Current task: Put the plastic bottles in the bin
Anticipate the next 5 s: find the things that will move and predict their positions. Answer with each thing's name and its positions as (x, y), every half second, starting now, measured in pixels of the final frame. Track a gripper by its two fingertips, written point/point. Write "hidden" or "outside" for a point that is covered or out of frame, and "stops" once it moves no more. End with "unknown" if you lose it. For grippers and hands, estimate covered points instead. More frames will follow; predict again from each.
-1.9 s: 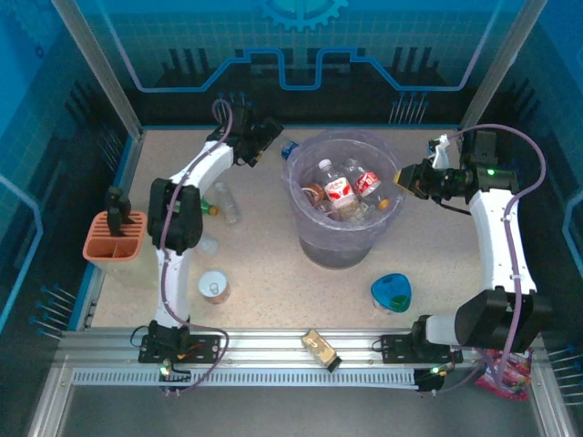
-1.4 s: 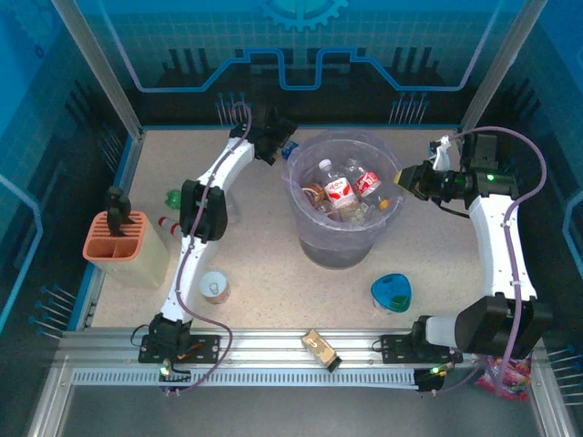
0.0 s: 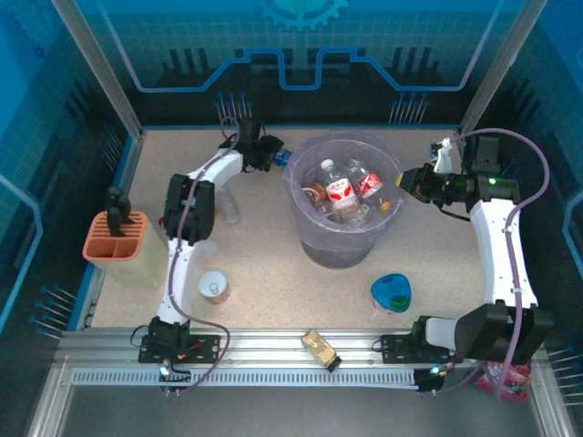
blue-label plastic bottle: (276, 153) (242, 116) (281, 127) (316, 152) (331, 178) (338, 186) (347, 201) (351, 212) stops
robot's left gripper: (272, 161)/(279, 148) (238, 120)/(246, 108) (263, 112)/(279, 110) (304, 157)/(321, 162) (304, 160)/(334, 173) (329, 160)/(344, 167) (355, 183)/(365, 187) (351, 183)/(371, 192) (240, 146)/(271, 145) (216, 193)/(242, 186) (216, 205)/(238, 199)
robot's right gripper: (397, 183)/(399, 185) (395, 183)/(397, 184) (393, 184)/(395, 185) (391, 184)/(393, 186) (391, 184)/(394, 186) (391, 184)/(394, 186) (390, 184)/(394, 186) (387, 178)/(396, 183) stops

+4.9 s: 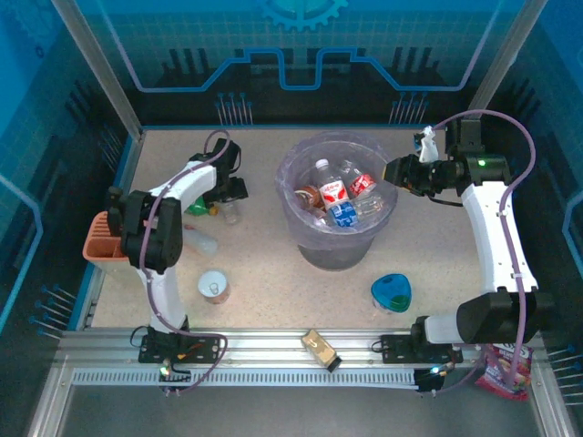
clear unlabelled plastic bottle: (226, 203) (228, 198) (234, 183) (267, 140) (327, 152) (336, 181) (330, 193) stops
robot's left gripper: (216, 203)/(238, 197) (221, 204)/(236, 200) (226, 184)/(241, 181) (263, 140)/(277, 145) (323, 154)/(334, 164) (329, 171)/(346, 195) (301, 147)/(327, 166) (198, 177)/(230, 168) (182, 198)/(212, 186) (182, 210)/(210, 198) (185, 209)/(207, 200)

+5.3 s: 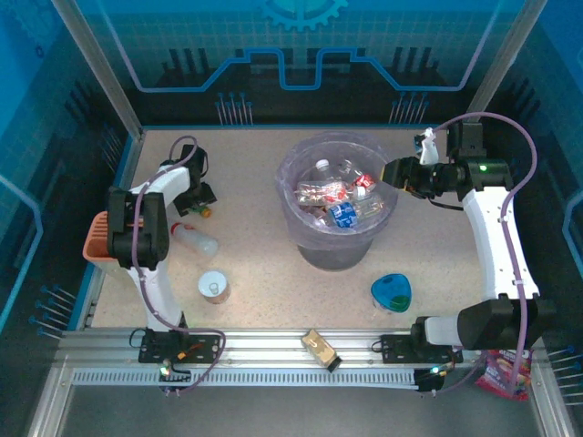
clear unlabelled plastic bottle: (329, 193) (329, 193) (331, 193) (332, 194) (332, 195) (346, 188) (354, 189) stops
green plastic bottle with yellow cap: (189, 198) (198, 189) (216, 170) (230, 146) (262, 141) (313, 160) (315, 179) stops
robot's left gripper: (188, 211)/(206, 204) (192, 207)/(207, 200) (215, 185)/(230, 179) (227, 165)/(244, 160) (258, 159)/(275, 158) (304, 175)/(321, 177) (300, 173)/(327, 178) (253, 163)/(279, 163) (214, 201)/(240, 200) (187, 235)/(218, 225) (179, 240)/(207, 224)
robot's right gripper: (381, 177)/(393, 183) (380, 176)/(395, 183) (383, 153)/(409, 153) (308, 182)/(333, 169) (310, 186)/(335, 172) (333, 176)/(358, 169) (333, 167)/(356, 164) (318, 177)/(335, 170) (314, 183)/(329, 174) (328, 169)/(347, 161) (340, 170)/(359, 166)

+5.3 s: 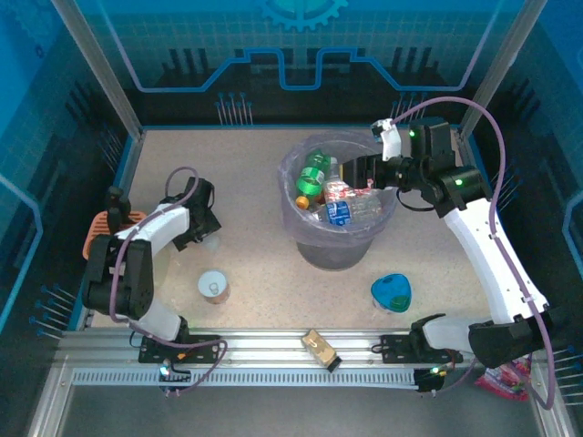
whitish plastic bottle with red cap: (195, 231) (196, 232) (228, 172) (269, 177) (280, 175) (301, 151) (345, 131) (361, 142) (354, 152) (349, 155) (344, 157)
robot's left gripper: (184, 242)/(208, 228) (190, 241)/(205, 233) (224, 181)/(241, 180) (262, 189)/(274, 196) (277, 189)/(288, 198) (276, 176)/(298, 192) (280, 176)/(305, 184) (284, 183)/(307, 188) (288, 183)/(310, 186) stops
robot's right gripper: (342, 170)/(361, 166) (345, 169)/(362, 166) (340, 161)/(356, 159) (304, 140)/(323, 138) (282, 149)/(290, 148) (293, 124)/(297, 124) (382, 85)/(389, 86) (370, 119)/(377, 120) (356, 124)/(363, 126) (346, 125)/(354, 124) (338, 127)/(347, 125)

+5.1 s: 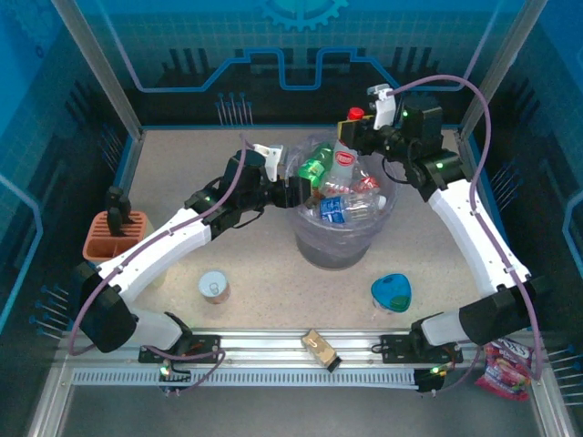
whitish plastic bottle with red cap: (343, 157) (350, 168) (356, 177) (360, 174) (359, 176) (354, 182) stops
robot's left gripper: (289, 183)/(310, 186) (289, 183)/(310, 186) (291, 181)/(311, 184) (291, 181)/(311, 184) (291, 181)/(311, 184) (291, 181)/(311, 184) (286, 176)/(314, 181) (221, 149)/(255, 149) (176, 213)/(211, 211) (170, 216)/(202, 211) (176, 204)/(206, 199)
robot's right gripper: (340, 127)/(348, 125) (356, 136)/(362, 138) (370, 127)/(389, 131) (368, 137)/(378, 139) (394, 135)/(409, 138) (377, 143)/(389, 146) (384, 133)/(396, 137) (416, 134)/(441, 146) (408, 208)/(437, 218) (391, 210)/(422, 215) (391, 198)/(422, 201)

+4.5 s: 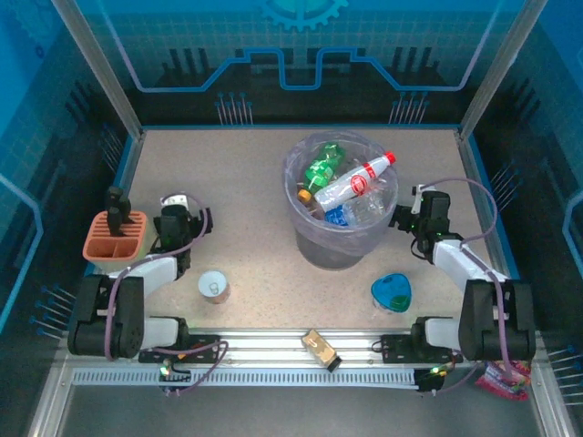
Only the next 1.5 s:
robot's left gripper: (170, 216)/(201, 211) (176, 204)/(206, 199) (189, 206)/(219, 204) (188, 203)/(218, 202)
robot's right gripper: (391, 210)/(421, 215) (391, 198)/(422, 201) (382, 207)/(413, 206) (382, 205)/(414, 204)

